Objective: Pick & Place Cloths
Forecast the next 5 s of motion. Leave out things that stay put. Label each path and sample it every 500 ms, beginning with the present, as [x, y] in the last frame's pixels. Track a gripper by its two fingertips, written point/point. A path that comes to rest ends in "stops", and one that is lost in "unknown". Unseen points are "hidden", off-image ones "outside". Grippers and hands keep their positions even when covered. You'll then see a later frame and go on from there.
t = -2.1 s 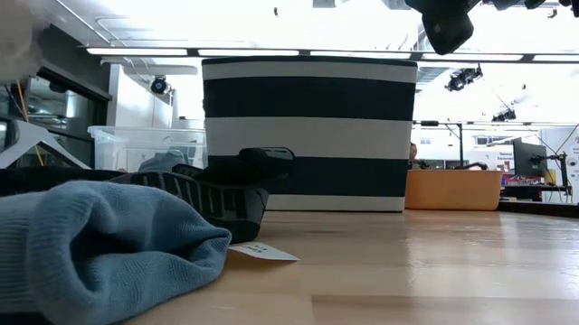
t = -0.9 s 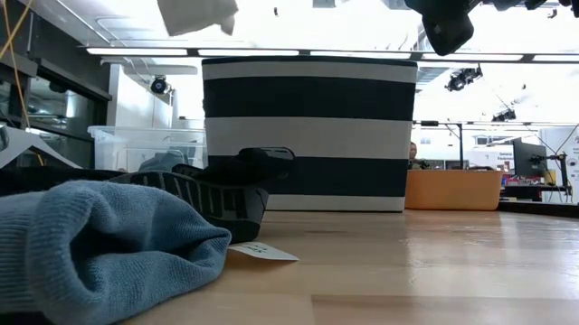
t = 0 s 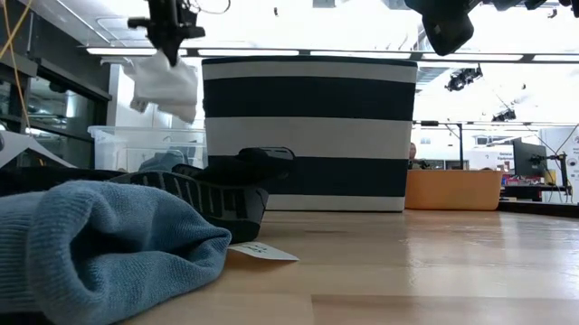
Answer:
white sock: [165, 86] [167, 102] [166, 118] [165, 135] [165, 156] [164, 172] stops
robot's left gripper: [168, 66]/[169, 66] [168, 85]/[169, 85] [161, 100]/[163, 101] [162, 116]/[164, 117] [167, 142]/[169, 142] [160, 170]/[162, 169] [152, 170]/[173, 169] [153, 139]/[184, 134] [155, 109]/[183, 102] [170, 80]/[189, 66] [177, 52]/[187, 29]

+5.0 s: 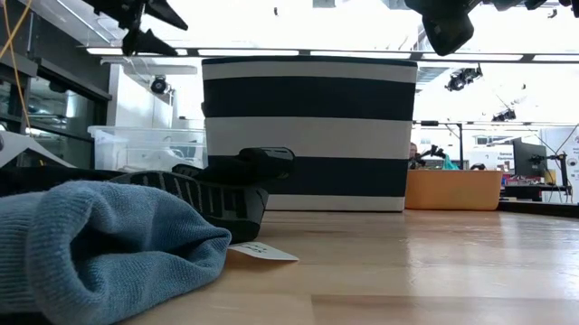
black socks with grey markings: [167, 191] [167, 191] [167, 191] [167, 191] [167, 191] [167, 191] [167, 191] [170, 191] [173, 191] [183, 185] [192, 125]
robot's left gripper: [177, 52]/[187, 29] [195, 46]/[196, 21] [180, 53]/[165, 28] [158, 74]/[130, 40] [118, 123]/[83, 97] [134, 166]/[125, 165] [136, 202]/[138, 210] [145, 209]/[151, 223] [145, 215]/[147, 218] [163, 189]/[164, 189] [199, 76]/[200, 74]

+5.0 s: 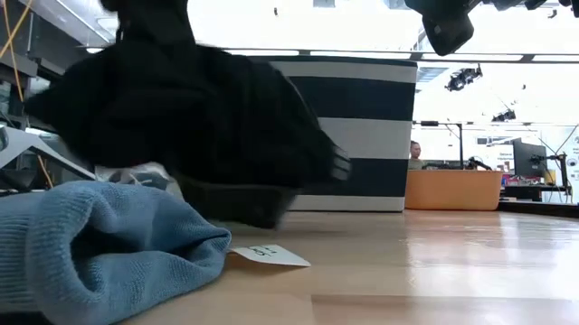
white sock: [164, 174] [164, 174] [164, 174] [164, 174] [164, 174] [164, 174] [164, 174] [166, 178] [167, 182] [168, 186] [169, 190]
black socks with grey markings: [192, 125] [198, 21] [221, 0] [226, 0] [200, 13] [168, 48] [155, 92] [157, 123] [160, 139] [161, 152] [163, 165]
robot's left gripper: [199, 76]/[200, 74] outside outside outside outside [161, 11]/[163, 12] [148, 64]/[149, 64] [155, 100]/[156, 100] [165, 129]/[166, 130] [159, 162]/[160, 163] [151, 182]/[152, 182]

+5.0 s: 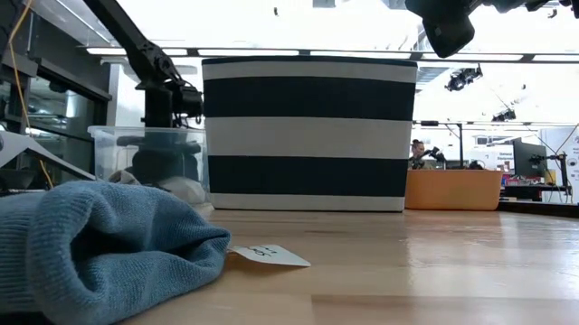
robot's left gripper: [151, 182]/[152, 182] [154, 186]/[156, 187] [148, 179]/[164, 182] [156, 146]/[174, 145] [166, 114]/[179, 110] [166, 91]/[167, 91] [164, 79]/[164, 79] [134, 70]/[134, 70] [137, 105]/[134, 101] [133, 164]/[131, 168] [131, 174]/[136, 180]

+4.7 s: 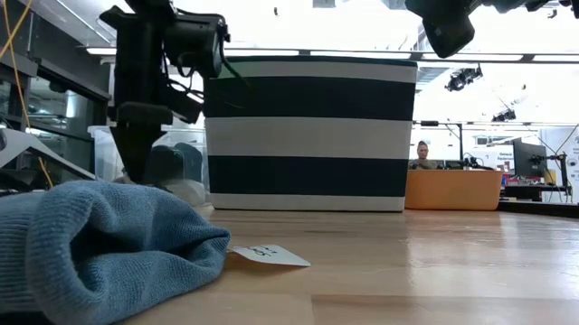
striped sock with purple toe: [140, 197] [140, 197] [140, 197] [140, 197] [173, 167] [228, 117] [282, 75] [334, 45] [367, 27] [368, 36] [356, 40]
robot's left gripper: [132, 173]/[134, 179] [135, 176]/[141, 181] [115, 196]/[121, 205] [105, 209]/[108, 215] [111, 205]/[111, 205] [170, 156]/[170, 156] [276, 65]/[276, 65] [304, 56]/[304, 56] [341, 32]/[341, 32] [351, 23]/[351, 23] [354, 20]/[354, 20]
robot's right gripper: outside/[407, 1] outside/[406, 1] outside/[406, 1] outside/[406, 1] outside/[407, 1] outside/[406, 1] outside outside outside/[390, 27] [397, 4]/[379, 36] [365, 25]/[354, 51]

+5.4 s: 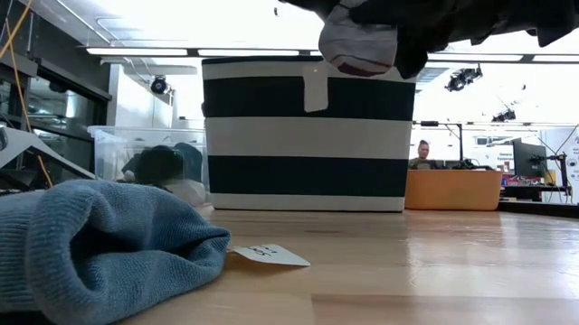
striped sock with purple toe: [358, 37] [363, 35] [364, 35] [365, 39] [374, 63] [410, 79] [447, 107] [465, 125] [460, 131] [451, 159] hidden
robot's left gripper: [355, 19]/[355, 19] [359, 14]/[359, 14] [361, 11]/[361, 11] [360, 13]/[359, 12] [313, 22]/[312, 16] [263, 17]/[262, 3] [251, 45]/[249, 36] [255, 49]/[253, 40] [252, 56]/[251, 46] stops
robot's right gripper: [352, 13]/[345, 43] [355, 17]/[346, 48] [354, 24]/[348, 43] [355, 30]/[354, 31] [363, 62]/[363, 62] [394, 67]/[394, 67] [450, 120]/[450, 120] [469, 134]/[469, 134] [457, 132]/[458, 132] [452, 159]/[452, 159] [447, 183]/[447, 183]

